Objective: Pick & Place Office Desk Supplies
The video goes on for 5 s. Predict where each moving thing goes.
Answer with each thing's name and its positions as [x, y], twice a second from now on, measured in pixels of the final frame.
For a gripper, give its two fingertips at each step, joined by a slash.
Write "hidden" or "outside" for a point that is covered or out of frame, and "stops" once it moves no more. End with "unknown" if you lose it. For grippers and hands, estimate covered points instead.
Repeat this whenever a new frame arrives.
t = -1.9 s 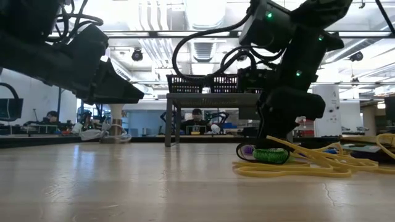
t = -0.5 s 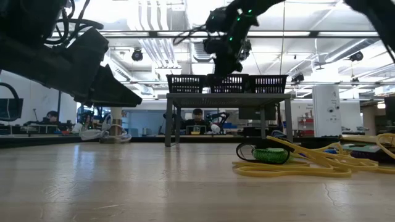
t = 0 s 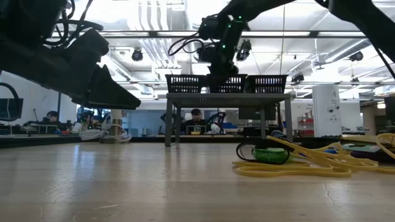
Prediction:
yellow crayon box: [372, 144] [372, 144] [372, 144] [372, 144] [372, 144] [372, 144] [372, 144] [372, 144] [378, 145] [383, 145] [382, 127]
robot's left gripper: [137, 107]/[140, 104] [137, 107]/[140, 104] [137, 107]/[140, 104] [137, 106]/[141, 103] [137, 106]/[141, 103] [137, 106]/[141, 103] [142, 101]/[146, 97] [162, 89]/[167, 84] [162, 91]/[167, 86] [161, 92]/[167, 87] [160, 95]/[166, 90]
robot's right gripper: [213, 89]/[216, 89] [221, 42]/[223, 45] [280, 68]/[277, 71] [305, 121]/[295, 122] [339, 122]/[329, 123] [359, 114]/[354, 114] [380, 123]/[361, 142] [392, 119]/[370, 148] outside/[384, 154] outside outside

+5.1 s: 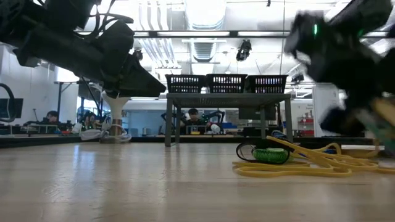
yellow crayon box: [381, 122] [303, 58] [256, 31] [255, 61] [250, 57] [244, 31] [237, 5] [223, 12] [209, 19] [200, 42] [192, 66]
robot's left gripper: [160, 95]/[166, 90] [160, 97]/[165, 92] [159, 97]/[165, 92] [159, 98]/[164, 93] [159, 98]/[164, 93] [181, 40]/[181, 30] outside outside [208, 2]/[209, 2] [189, 42]/[189, 41] [188, 64]/[189, 61]
robot's right gripper: outside [303, 53]/[299, 56] [252, 22]/[252, 22] [259, 68]/[259, 69] [258, 50]/[258, 51] outside outside outside [231, 36]/[230, 38] [252, 47]/[247, 50] [250, 43]/[246, 46]

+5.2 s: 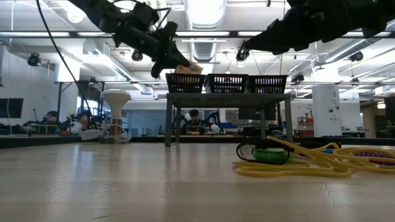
robot's left gripper: [189, 68]/[190, 65] [189, 68]/[191, 65] [189, 68]/[192, 61] [192, 61]/[192, 60] [188, 69]/[189, 68] [185, 73]/[189, 68] [184, 51]/[189, 46] [180, 56]/[181, 56] [148, 96]/[148, 93] [142, 101]/[144, 98] [142, 102]/[143, 99]
robot's right gripper: [250, 43]/[246, 46] [250, 44]/[246, 47] [251, 45]/[247, 48] [251, 47]/[247, 49] [252, 48]/[248, 51] [252, 47]/[248, 50] [252, 47]/[248, 50] [271, 61]/[269, 63] [297, 121]/[297, 124] [306, 151]/[305, 150] [238, 93]/[238, 93]

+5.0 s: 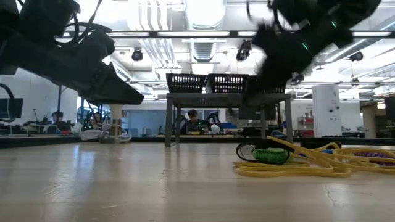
black coil hair tie: [318, 146] [318, 146] [318, 146] [318, 146] [318, 146] [318, 146] [318, 146] [304, 143] [270, 137] [264, 136] [263, 136]
robot's left gripper: [142, 102]/[143, 99] [140, 105]/[142, 102] [139, 108]/[140, 105] [138, 110]/[139, 107] [137, 112]/[138, 110] [136, 113]/[136, 110] [138, 110]/[138, 106] [142, 101]/[143, 96] [162, 95]/[161, 90] [195, 139]/[195, 134] [224, 158]/[224, 158]
robot's right gripper: [238, 93]/[238, 93] [226, 60]/[226, 60] [223, 82]/[224, 82] [224, 81]/[226, 83] [229, 48]/[229, 50] [332, 101]/[330, 105] [376, 141]/[363, 148] [315, 148]/[317, 145] [233, 133]/[243, 133] [269, 128]/[274, 132] [262, 140]/[267, 150]

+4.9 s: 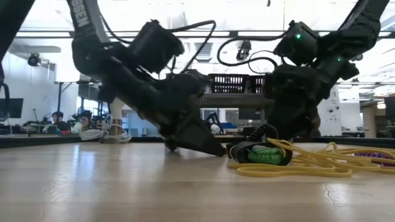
yellow crayon box: [251, 150] [254, 139] [253, 138] [232, 96] [211, 38] [208, 37] [203, 43] [186, 39] [189, 58] [190, 71] [190, 69]
robot's left gripper: [221, 158]/[222, 158] [224, 160]/[224, 160] [216, 158]/[216, 158] [187, 109]/[187, 109] [194, 42]/[193, 36] [208, 30]/[208, 18] [201, 35]/[202, 34] [188, 43]/[189, 43] [190, 69]/[192, 67] [190, 69]/[192, 66] [193, 66]/[194, 65]
robot's right gripper: [265, 135]/[269, 146] [250, 137]/[252, 153] [263, 141]/[264, 149] [233, 94]/[233, 96] [207, 40]/[207, 41] [207, 44]/[207, 46] [223, 91]/[224, 93] [231, 98]/[230, 99] [231, 97]/[230, 98] [231, 97]/[230, 99] [233, 105]/[232, 106]

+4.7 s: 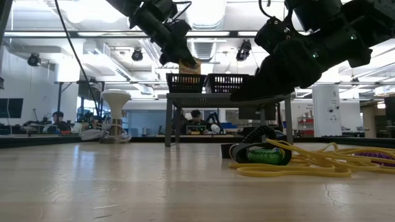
small black box: [233, 151] [233, 151] [233, 151] [233, 151] [233, 151] [233, 151] [234, 151] [235, 151] [237, 112] [239, 47] [259, 54]
black coil hair tie: [260, 138] [260, 138] [260, 138] [260, 138] [260, 138] [260, 138] [260, 138] [259, 139] [258, 141] [257, 145] [256, 146]
robot's left gripper: [192, 67]/[195, 64] [194, 59]/[194, 58] [191, 67]/[192, 66] [188, 67]/[192, 62] [180, 58]/[184, 54] [182, 42]/[184, 39] [180, 76]/[175, 69] [156, 116]/[159, 114] [155, 118]/[157, 117] [153, 121]/[155, 121] [153, 121]/[155, 120]
robot's right gripper: [232, 98]/[231, 100] [232, 107]/[231, 108] [229, 103]/[229, 104] [229, 103]/[229, 104] [230, 105]/[230, 105] [231, 106]/[231, 107] [238, 104]/[235, 109] [238, 134]/[225, 135] [243, 151]/[238, 151] [218, 23]/[218, 23] [253, 64]/[253, 64]

